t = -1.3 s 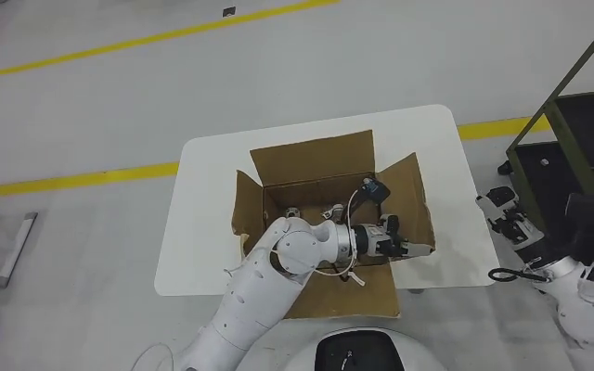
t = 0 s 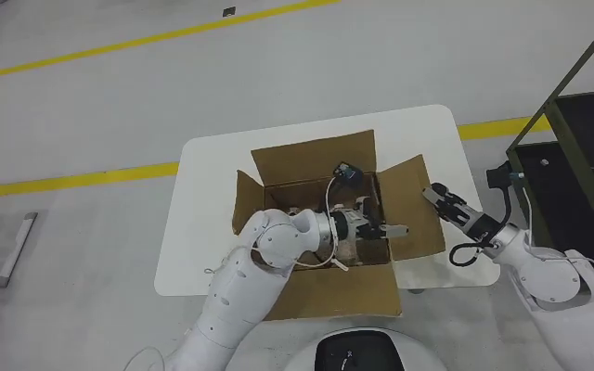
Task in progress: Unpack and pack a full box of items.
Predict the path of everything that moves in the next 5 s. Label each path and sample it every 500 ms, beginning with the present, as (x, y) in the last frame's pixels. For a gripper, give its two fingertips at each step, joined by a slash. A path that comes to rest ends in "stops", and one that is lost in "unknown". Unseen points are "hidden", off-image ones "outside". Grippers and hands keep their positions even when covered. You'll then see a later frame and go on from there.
robot's left gripper: (370, 206)/(409, 234) (298, 199)/(342, 224) (292, 203)/(335, 230) (289, 205)/(325, 239) (289, 205)/(314, 228) (290, 207)/(311, 230) (290, 208)/(306, 225) (292, 213)/(300, 221) (296, 213)/(297, 214) (308, 219)/(308, 220) (298, 211)/(313, 225)

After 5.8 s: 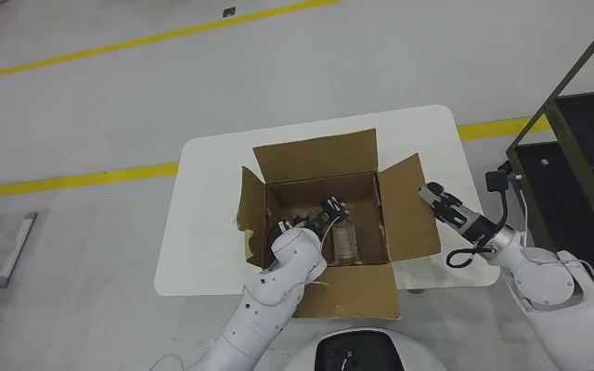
robot's left gripper: (299, 212)/(321, 241) (300, 213)/(320, 243) (306, 221)/(313, 230) (312, 222)/(314, 225) (300, 217)/(317, 232) (279, 196)/(315, 227) (286, 196)/(325, 229) (280, 203)/(317, 242) (284, 213)/(313, 256) (290, 221)/(309, 258) (295, 229)/(304, 251)

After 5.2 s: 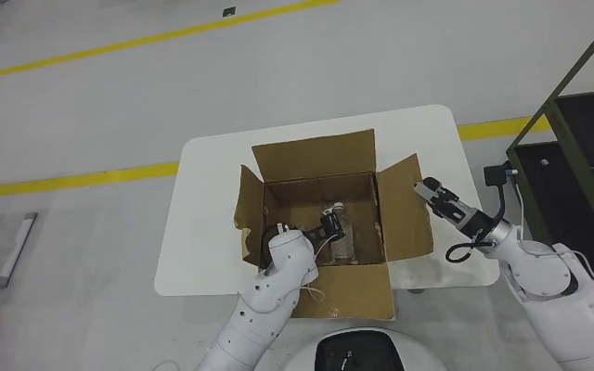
open cardboard box: (324, 222) (324, 222) (324, 222) (324, 222) (324, 222) (323, 220) (327, 214) (342, 209) (353, 207) stops
round metal flange: hidden hidden hidden hidden (328, 213) (328, 213) (327, 204) (315, 180) (301, 171) (292, 168) (260, 170)
clear plastic bottle: (342, 234) (342, 234) (342, 234) (342, 234) (342, 234) (342, 232) (348, 226) (361, 221) (367, 219) stops
green-handled adjustable wrench: (330, 230) (330, 230) (330, 230) (330, 230) (330, 230) (331, 229) (337, 225) (349, 219) (354, 218) stops
robot's left gripper: (296, 230)/(305, 252) (302, 237)/(302, 238) (316, 237)/(317, 238) (322, 223)/(323, 223) (325, 216)/(326, 217) (325, 216)/(326, 217) (326, 209)/(327, 210) (312, 182)/(313, 183) (290, 174)/(291, 174) (295, 177)/(296, 178) (252, 166)/(253, 166)
robot's right gripper: (413, 186)/(417, 185) (414, 185)/(417, 184) (411, 184)/(415, 183) (412, 183)/(415, 183) (414, 190)/(411, 195) (403, 197)/(406, 200) (416, 187)/(416, 187) (434, 178)/(434, 178) (445, 178)/(447, 184) (475, 171)/(469, 181) (472, 181)/(470, 167)

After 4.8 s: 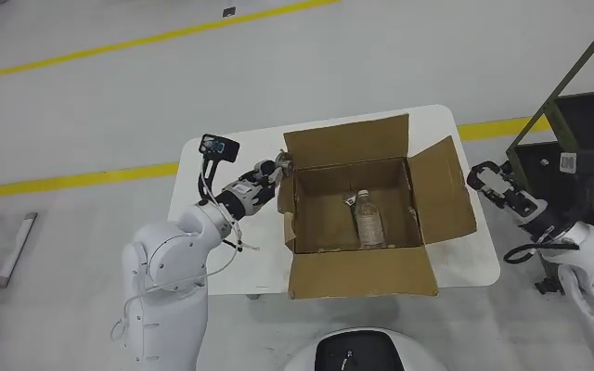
round metal flange: (284, 163) (225, 179) (226, 205) (228, 212) (237, 244) (242, 257) (246, 265) (249, 265) stops
robot's left gripper: (281, 170)/(282, 170) (223, 183)/(224, 182) (223, 209)/(224, 208) (226, 210)/(226, 209) (235, 250)/(236, 249) (240, 262)/(240, 261) (242, 266)/(243, 265) (237, 276)/(247, 259) (213, 247)/(233, 217) (209, 215)/(224, 189) (183, 196)/(234, 195)
robot's right gripper: (481, 173)/(473, 170) (445, 189)/(448, 174) (427, 181)/(427, 181) (420, 185)/(420, 184) (397, 199)/(398, 199) (399, 197)/(399, 197) (398, 195)/(398, 195) (399, 196)/(400, 196) (404, 190)/(404, 190) (393, 187)/(394, 187) (389, 186)/(389, 185)

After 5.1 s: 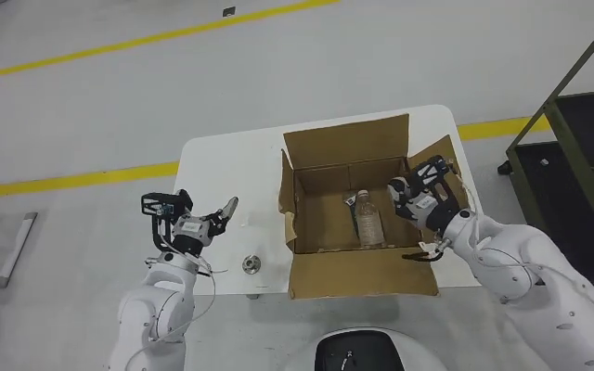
clear plastic bottle: (368, 220) (368, 220) (368, 220) (368, 220) (368, 220) (368, 220) (368, 220) (368, 220) (363, 219) (354, 209) (383, 182)
robot's right gripper: (387, 187)/(387, 187) (384, 192)/(384, 192) (376, 199)/(376, 199) (376, 199)/(376, 199) (372, 198)/(373, 198) (351, 209)/(377, 203) (342, 217)/(392, 207) (348, 223)/(383, 215) (351, 224)/(375, 218) (337, 202)/(360, 196) (363, 188)/(389, 182)

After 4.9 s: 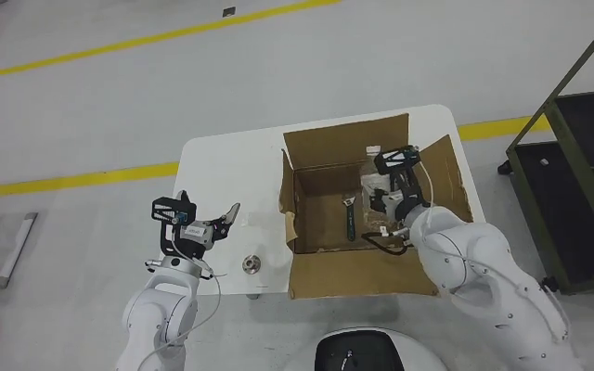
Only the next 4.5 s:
clear plastic bottle: (376, 189) (414, 155) (496, 158) (496, 230) (466, 239) (458, 245) (458, 246) (458, 246) (458, 246) hidden
robot's right gripper: (363, 188)/(389, 182) (369, 173)/(396, 165) (500, 152)/(538, 152) (482, 230)/(513, 229) (455, 235)/(482, 234) (447, 236)/(474, 234) (441, 238)/(491, 234) (478, 201)/(548, 208) (491, 131)/(495, 131) (394, 177)/(394, 177)

